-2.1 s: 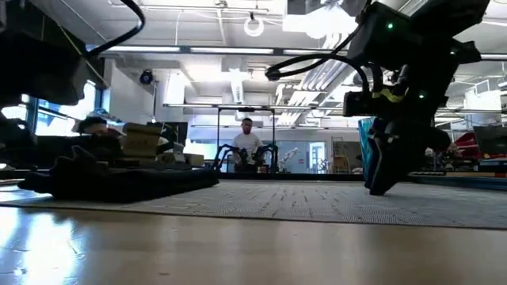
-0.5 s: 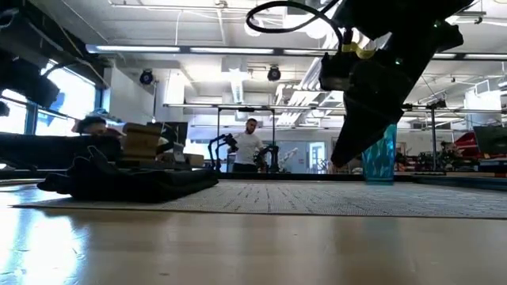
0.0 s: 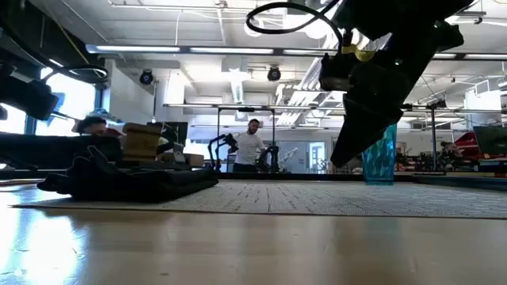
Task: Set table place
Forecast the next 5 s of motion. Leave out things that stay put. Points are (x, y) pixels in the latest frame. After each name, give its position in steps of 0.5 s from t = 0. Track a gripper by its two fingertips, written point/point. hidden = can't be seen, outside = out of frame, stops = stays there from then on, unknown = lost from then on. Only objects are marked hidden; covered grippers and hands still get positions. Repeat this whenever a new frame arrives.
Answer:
orange-handled fork: (16, 188) (8, 173) (41, 116) (142, 49) (182, 34) (180, 41) (198, 18) hidden hidden (198, 0) (201, 6)
right gripper: (337, 168)/(331, 161) (329, 157)/(323, 147) (275, 95)/(278, 72) (216, 64)/(214, 32) (197, 74)/(193, 53) (207, 85)/(202, 75) (222, 52)/(217, 42) (234, 9)/(229, 7) (221, 0)/(217, 0) (209, 15)/(204, 6) (221, 27)/(218, 21)

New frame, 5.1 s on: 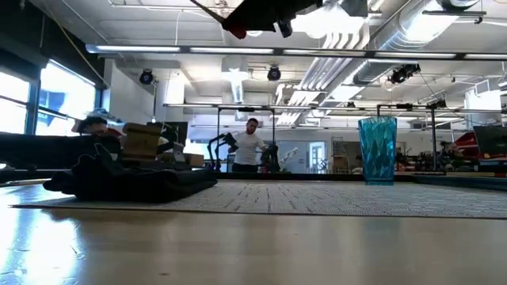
orange-handled fork: (201, 7) (204, 4) (207, 1) (206, 4) (205, 7) (206, 8) (211, 7) (212, 15) (209, 13) (207, 8) (207, 8)
left gripper: outside outside (158, 5)/(154, 0) (182, 10)/(179, 1) (203, 12)/(200, 3) (208, 18)/(221, 3) (215, 17)/(223, 8) (221, 15)/(225, 9) (220, 6)/(222, 4) (217, 0)/(219, 0) (217, 0)/(219, 0)
right gripper: (225, 29)/(222, 24) (230, 24)/(226, 18) (236, 19)/(230, 12) (234, 23)/(229, 16) (232, 26)/(227, 20) (233, 27)/(228, 21) (231, 24)/(226, 17) (233, 26)/(228, 20) (226, 23)/(222, 10) (213, 25)/(209, 10) (202, 32)/(198, 24)

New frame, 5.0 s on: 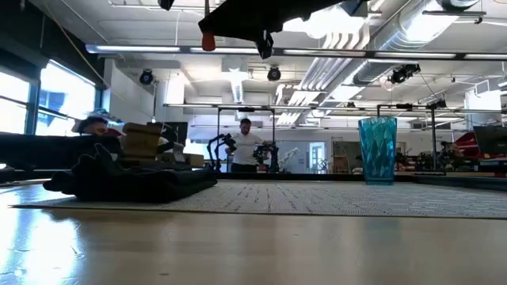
orange-handled fork: (207, 8) (205, 8) (197, 6) (195, 6) (195, 6) (194, 4) (195, 0) (196, 0) (196, 0) (194, 5) (185, 18)
left gripper: (217, 0)/(219, 0) outside outside outside outside outside (166, 4)/(166, 1) (184, 0)/(184, 0) (191, 0)/(191, 0) (190, 0)/(190, 0) (186, 0)/(185, 0)
right gripper: (202, 32)/(198, 24) (203, 34)/(199, 25) (202, 31)/(198, 22) (200, 30)/(197, 21) (199, 29)/(196, 20) (198, 26)/(195, 17) (196, 16)/(192, 7) (194, 10)/(190, 2) (193, 9)/(190, 1) (200, 23)/(195, 13) (226, 41)/(221, 28)

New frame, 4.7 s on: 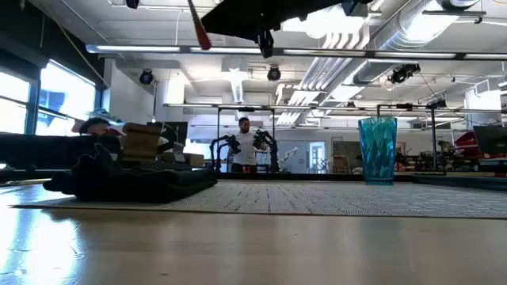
orange-handled fork: (193, 8) (181, 25) (164, 50) (162, 86) (157, 103) (147, 135) (155, 143) (155, 160) (154, 169) (154, 174) (154, 175)
left gripper: (190, 0)/(190, 0) (183, 1)/(182, 0) (178, 32)/(179, 26) (184, 69)/(187, 61) (179, 85)/(183, 78) (164, 125)/(168, 118) (173, 142)/(177, 135) (168, 161)/(172, 155) (172, 164)/(176, 159) (162, 174)/(174, 163) (125, 156)/(132, 151)
right gripper: (205, 32)/(200, 21) (240, 48)/(235, 32) (242, 72)/(236, 55) (234, 74)/(227, 54) (235, 68)/(229, 48) (231, 66)/(223, 45) (228, 64)/(220, 44) (228, 63)/(220, 42) (229, 62)/(221, 40) (229, 61)/(221, 39) (227, 71)/(218, 55)

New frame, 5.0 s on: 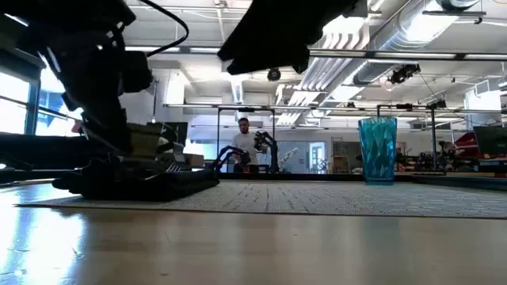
folded black napkin: (135, 184) (135, 184) (132, 185) (128, 187) (124, 187) (127, 186) (128, 184) (128, 184) (128, 184) (128, 184) (133, 185)
orange-handled fork: (154, 175) (154, 175) (151, 176) (149, 176) (141, 177) (143, 177) (144, 177) (144, 177) (144, 177) (144, 177) (153, 177)
orange-handled spoon: hidden hidden hidden (63, 187) (54, 186) (48, 185) (47, 185) (47, 185) (47, 185) (45, 185) (99, 169)
left gripper: (125, 156)/(132, 151) (133, 155)/(143, 150) (109, 179)/(120, 175) (103, 184)/(114, 181) (88, 186)/(100, 183) (85, 169)/(95, 166) (79, 140)/(89, 137) (64, 167)/(93, 163) (59, 178)/(90, 176) (66, 182)/(79, 181) (96, 173)/(104, 169)
right gripper: (227, 71)/(218, 55) (189, 142)/(180, 130) (187, 156)/(179, 148) (184, 187)/(177, 178) (184, 192)/(179, 184) (200, 164)/(193, 155) (244, 115)/(236, 106) (315, 150)/(307, 143) (311, 149)/(303, 141) stops

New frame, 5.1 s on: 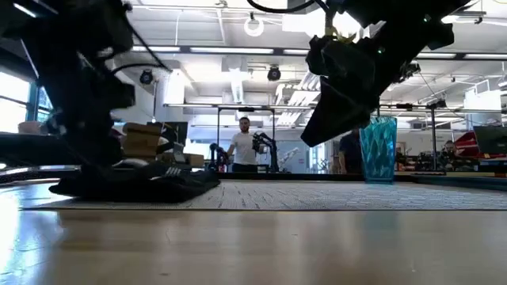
grey woven placemat: (292, 194) (293, 194) (294, 194) (294, 194) (294, 194) (294, 194) (294, 194) (294, 194) (294, 194) (302, 194) (312, 195)
folded black napkin: (134, 185) (135, 185) (136, 185) (136, 184) (136, 184) (136, 184) (136, 184) (136, 184) (136, 184) (147, 185) (161, 186)
orange-handled fork: (155, 177) (158, 177) (160, 177) (161, 177) (161, 177) (161, 177) (161, 177) (161, 177) (161, 177) (170, 178) (182, 178)
orange-handled spoon: (113, 165) hidden hidden hidden hidden hidden (344, 81) (396, 130) (422, 164) (434, 176) (444, 182)
left gripper: (103, 170)/(111, 166) outside outside outside outside outside (166, 36)/(166, 19) (189, 80)/(191, 66) (228, 135)/(232, 126) (239, 154)/(245, 146) (244, 165)/(250, 157)
right gripper: (310, 147)/(301, 138) (300, 86)/(292, 80) (289, 25)/(283, 23) outside outside outside (333, 49)/(326, 41) (366, 105)/(359, 98) (391, 149)/(384, 145) (396, 170)/(390, 166) (397, 184)/(391, 181)

